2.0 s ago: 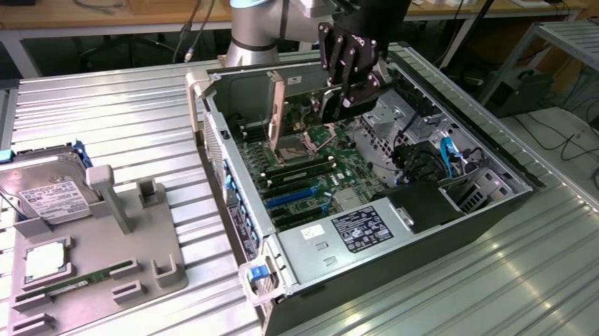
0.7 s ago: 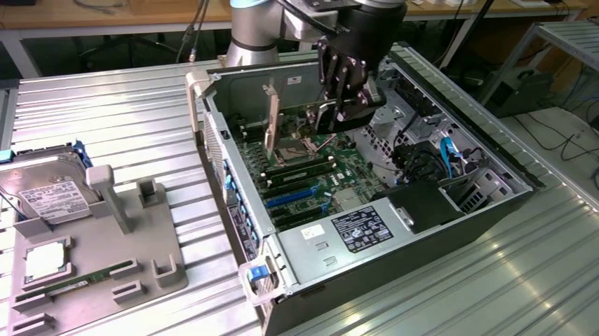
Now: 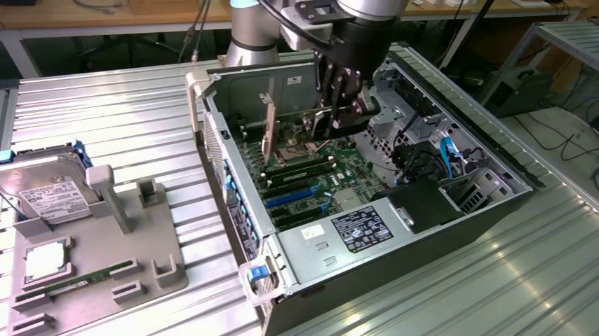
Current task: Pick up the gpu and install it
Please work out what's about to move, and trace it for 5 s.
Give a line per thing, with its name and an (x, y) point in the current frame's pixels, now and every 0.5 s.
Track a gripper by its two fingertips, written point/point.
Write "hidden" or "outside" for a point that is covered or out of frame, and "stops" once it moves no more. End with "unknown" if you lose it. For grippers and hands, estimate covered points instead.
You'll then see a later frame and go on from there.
graphics card with metal bracket: (316, 127) (315, 131) (313, 136) (311, 141) (309, 146) (308, 150) (307, 154) (306, 157) (305, 159) (304, 162) (303, 164)
gripper: (326, 125)/(332, 134) (324, 129)/(330, 138) (323, 133)/(328, 141) (319, 137)/(325, 146) (317, 142)/(322, 151) (316, 146)/(321, 155) (314, 150)/(319, 159) (312, 153)/(316, 162) (310, 156)/(315, 165) stops

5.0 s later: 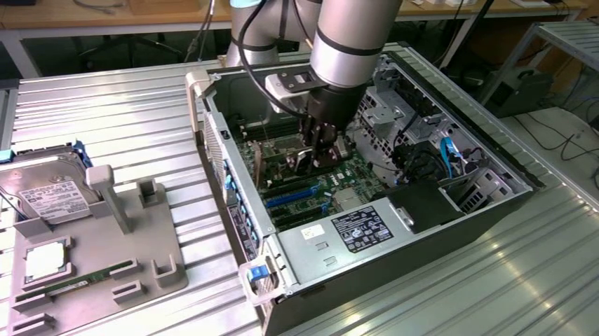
graphics card with metal bracket: (303, 164) (303, 166) (302, 168) (302, 171) (301, 173) (300, 174) (300, 176) (299, 178) stops
gripper: (309, 160)/(314, 169) (308, 163)/(313, 172) (308, 165)/(312, 173) (306, 167)/(311, 175) (306, 168)/(311, 177) (306, 170)/(310, 179) (305, 171)/(309, 180) (304, 174)/(308, 182) stops

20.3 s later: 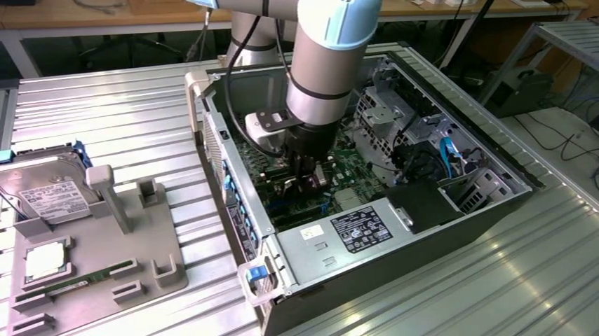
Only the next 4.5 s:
gripper: (294, 181)/(300, 193) (296, 174)/(302, 186) (297, 167)/(304, 179) (298, 168)/(303, 177) (300, 172)/(301, 173) (301, 173)/(301, 173) (297, 173)/(297, 174) (284, 177)/(284, 177) (279, 179)/(279, 179) (273, 180)/(273, 181)

